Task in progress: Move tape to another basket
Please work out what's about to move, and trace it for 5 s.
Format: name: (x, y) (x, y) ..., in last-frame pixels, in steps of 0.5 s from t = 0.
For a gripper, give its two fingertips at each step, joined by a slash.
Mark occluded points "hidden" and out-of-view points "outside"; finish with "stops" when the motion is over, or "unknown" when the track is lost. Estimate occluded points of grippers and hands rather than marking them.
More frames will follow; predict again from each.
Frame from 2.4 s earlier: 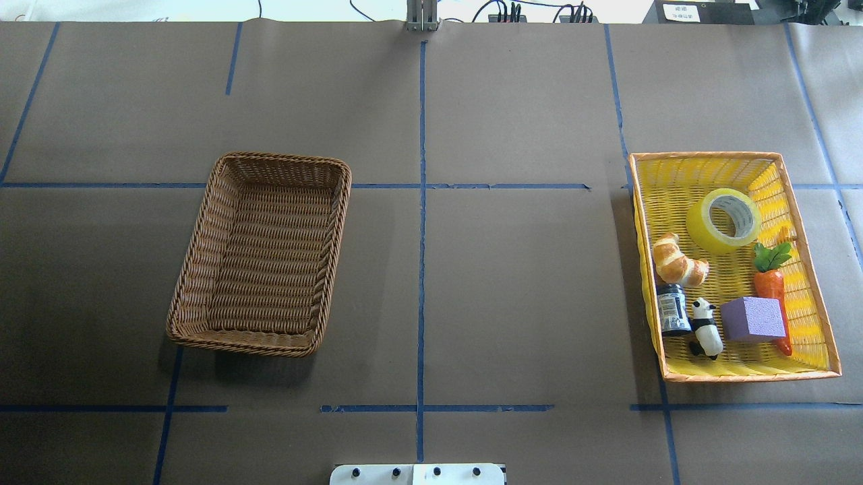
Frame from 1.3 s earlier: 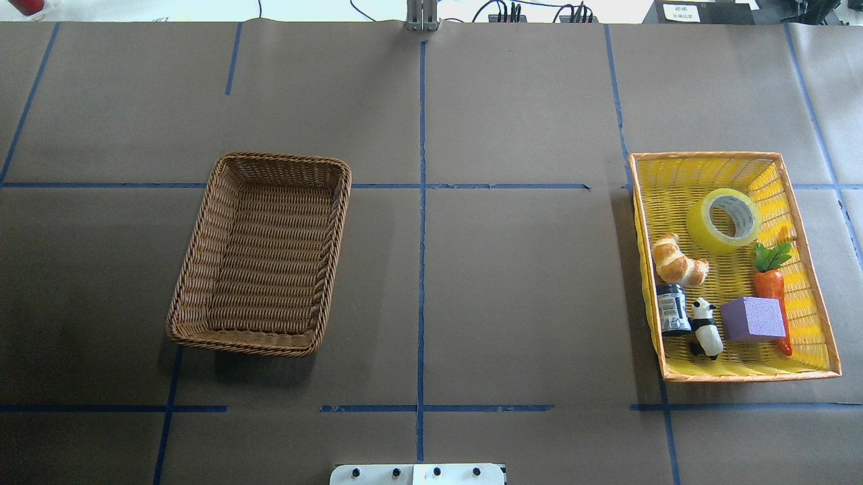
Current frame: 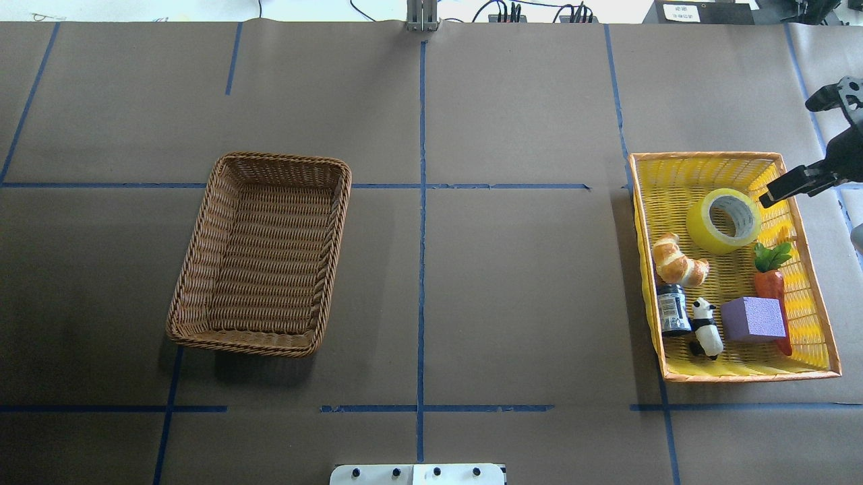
yellow tape roll: (724, 220) (724, 220) (724, 220) (724, 224) (710, 204) (641, 185) (551, 188) (522, 200) (503, 219) (499, 230) (484, 242)
robot's left gripper: outside outside outside outside outside outside (127, 115)/(168, 82) (283, 144)/(312, 88) (368, 191)/(372, 112) (397, 219)/(389, 136) (419, 230)/(413, 148)
robot's right gripper: (768, 202)/(809, 192) (738, 220)/(776, 207) (732, 224)/(767, 213) (737, 226)/(756, 220) (734, 202)/(743, 200) (657, 183)/(666, 185) (565, 202)/(573, 208) (531, 225)/(537, 232) (515, 240)/(517, 248) (508, 253)/(509, 262) (484, 277)/(486, 286)

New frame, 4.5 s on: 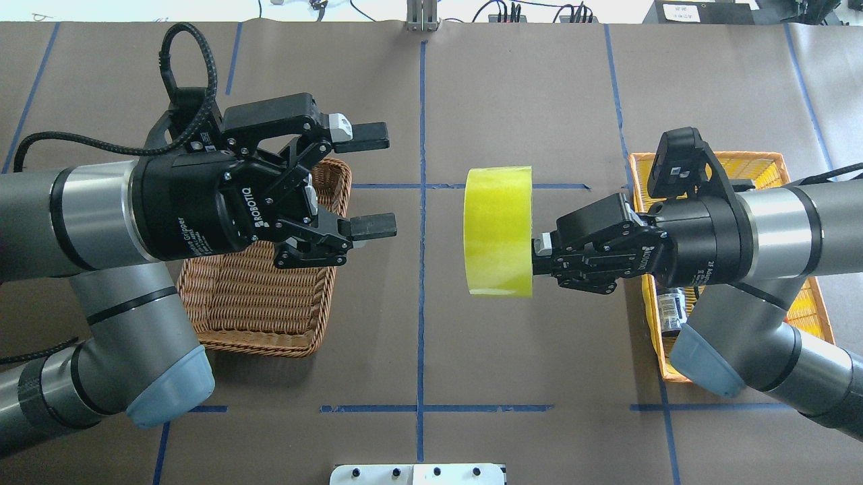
yellow tape roll: (499, 230) (483, 243) (467, 255) (451, 266) (439, 267) (427, 267) (405, 261) (363, 239) (321, 216) (282, 217) (264, 245)
robot's left gripper: (398, 220)/(391, 137) (420, 231)/(414, 149) (441, 248)/(435, 166) (451, 257)/(446, 175) (458, 249)/(455, 186) (458, 220)/(458, 220) (431, 224)/(431, 223) (401, 234)/(401, 233) (345, 197)/(345, 197) (294, 210)/(294, 210) (292, 246)/(292, 246)
robot's right gripper: (506, 254)/(508, 263) (483, 278)/(485, 287) (473, 286)/(474, 295) (463, 290)/(464, 299) (458, 290)/(460, 301) (466, 269)/(471, 308) (494, 266)/(495, 310) (542, 233)/(541, 277) (602, 191)/(612, 227) (640, 189)/(659, 217) (641, 191)/(661, 219)

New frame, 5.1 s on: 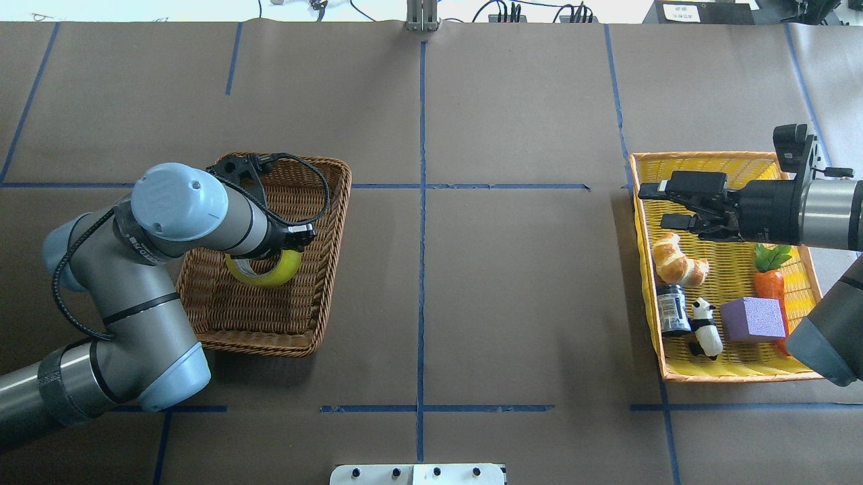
robot's left gripper: (295, 248)/(295, 248) (293, 250)/(298, 249) (264, 222)/(299, 217) (134, 152)/(174, 155) outside outside outside outside outside outside outside
robot's right gripper: (640, 192)/(660, 219) (635, 198)/(657, 224) (668, 181)/(701, 196) (755, 156)/(798, 161) outside outside outside outside stops

